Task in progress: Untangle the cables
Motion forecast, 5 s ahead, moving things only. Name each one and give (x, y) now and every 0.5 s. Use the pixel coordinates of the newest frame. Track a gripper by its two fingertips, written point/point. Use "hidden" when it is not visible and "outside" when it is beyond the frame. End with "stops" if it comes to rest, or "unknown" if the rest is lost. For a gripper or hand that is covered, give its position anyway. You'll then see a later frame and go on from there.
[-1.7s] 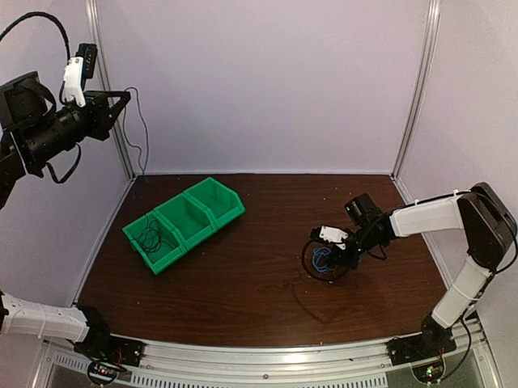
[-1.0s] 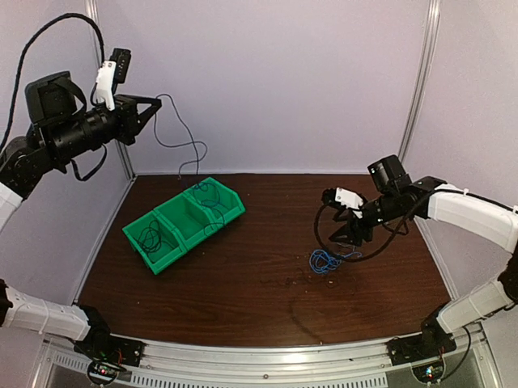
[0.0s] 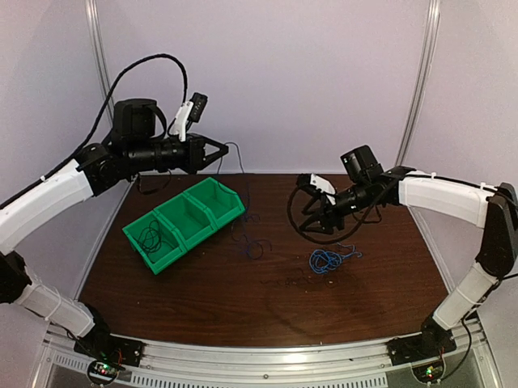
dark blue cable: (244, 217) (246, 198) (246, 188) (246, 183) (247, 180) (241, 169) (228, 161) (208, 162) (201, 146) (194, 148) (203, 135)
robot's left gripper: (226, 149)/(226, 149) (234, 128)/(234, 128) (231, 122)/(231, 122) (231, 121)/(231, 121) (231, 116)/(231, 116) (197, 69)/(197, 69) (163, 69)/(163, 69) (193, 97)/(193, 97) (178, 51)/(178, 51) (200, 65)/(200, 65) (221, 45)/(221, 45)
robot's right gripper: (301, 229)/(303, 213) (300, 236)/(302, 222) (292, 233)/(294, 217) (271, 242)/(274, 226) (259, 224)/(259, 222) (284, 235)/(285, 235) (288, 229)/(288, 229) (281, 214)/(282, 207) (315, 216)/(317, 206) (337, 221)/(342, 211) (345, 226)/(352, 214)

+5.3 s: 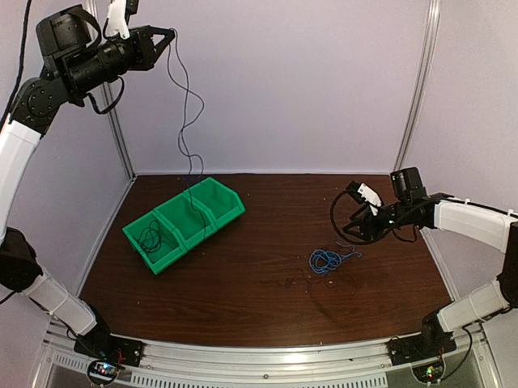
dark blue cable: (190, 137) (174, 149) (191, 151) (230, 154) (265, 174) (266, 159) (194, 144) (164, 151) (135, 140) (146, 170) (148, 200)
robot's left gripper: (174, 35)/(174, 35) (153, 62)/(153, 62) (160, 54)/(160, 54) (226, 74)/(226, 74) (258, 80)/(258, 80) (248, 68)/(248, 68) (163, 42)/(163, 42) (131, 52)/(131, 52) (110, 30)/(110, 30) (121, 65)/(121, 65) (122, 102)/(122, 102)

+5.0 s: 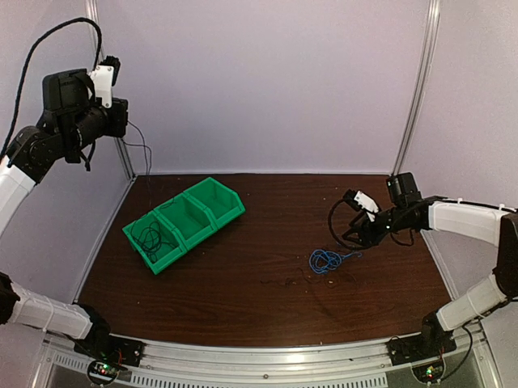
dark blue cable: (148, 202) (143, 213) (150, 225) (153, 232) (156, 235) (159, 235) stops
robot's left gripper: (122, 106)/(122, 106) (117, 142)/(117, 142) (137, 151)/(137, 151) (137, 174)/(137, 174) (137, 212)/(137, 212) (149, 235)/(149, 235) (153, 240)/(153, 240) (144, 222)/(156, 222) (146, 189)/(161, 188) (154, 200)/(166, 203) (157, 203)/(161, 204)
robot's right gripper: (344, 237)/(350, 226) (343, 241)/(350, 230) (343, 241)/(350, 230) (329, 245)/(334, 231) (313, 255)/(316, 241) (317, 259)/(320, 244) stops

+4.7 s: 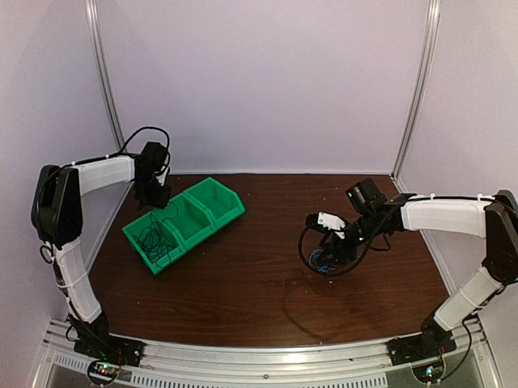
robot's left gripper: (154, 203)/(163, 206) (158, 202)/(159, 202) (145, 200)/(145, 200) (146, 234)/(146, 234) (152, 233)/(156, 234) (153, 192)/(165, 193) (183, 248)/(197, 248) (189, 261)/(199, 261) (194, 260)/(194, 260) (184, 212)/(184, 212) (161, 229)/(161, 229)
robot's right gripper: (318, 261)/(321, 246) (319, 262)/(322, 247) (319, 266)/(321, 252) (319, 267)/(322, 253) (320, 268)/(322, 254) stops

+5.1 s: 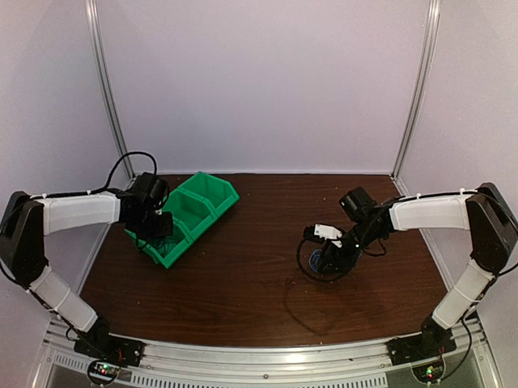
dark blue cable: (160, 239) (160, 239) (160, 239) (160, 239) (160, 241) (176, 250) stops
green three-compartment bin: (183, 218) (183, 218) (183, 218) (183, 219) (183, 220) (202, 230) (206, 234) stops
robot's left gripper: (164, 232)/(164, 232) (160, 231)/(170, 231) (161, 206)/(173, 205) (189, 216)/(201, 216) (202, 221)/(211, 224) (227, 237)/(232, 240) (234, 210)/(243, 217) (289, 224)/(298, 230) (306, 253)/(312, 258) (314, 257)/(315, 258) (316, 249)/(316, 249)
robot's right gripper: (320, 272)/(322, 258) (320, 272)/(322, 258) (319, 270)/(321, 256) (320, 270)/(322, 256) (320, 270)/(322, 256) (320, 267)/(322, 254) (333, 233)/(337, 221) (339, 250)/(343, 240) (337, 258)/(340, 248) stops

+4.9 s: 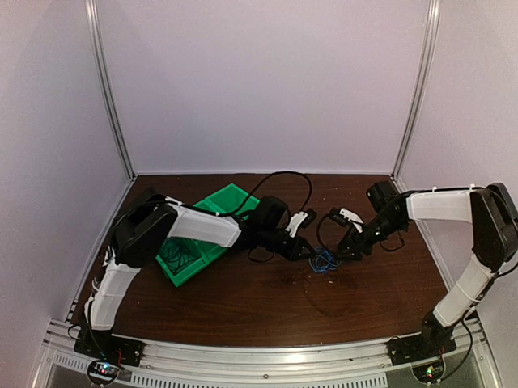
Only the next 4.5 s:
light blue cable: (325, 259) (308, 207) (283, 149) (235, 99) (249, 173) (229, 187) (214, 192) (199, 200) (206, 220) (206, 230)
thin dark brown cable: (309, 277) (305, 271) (302, 266) stops
robot's left gripper: (315, 255)/(315, 255) (317, 195)/(317, 195) (280, 110)/(280, 110) (215, 54)/(215, 54) (240, 143)/(240, 143) (221, 162)/(221, 162) (209, 165)/(209, 165) (198, 175)/(198, 175) (206, 193)/(206, 193) (206, 215)/(206, 215)
robot's right gripper: (335, 258)/(339, 249) (336, 261)/(337, 259) (341, 257)/(342, 256) (343, 254)/(346, 251) stops

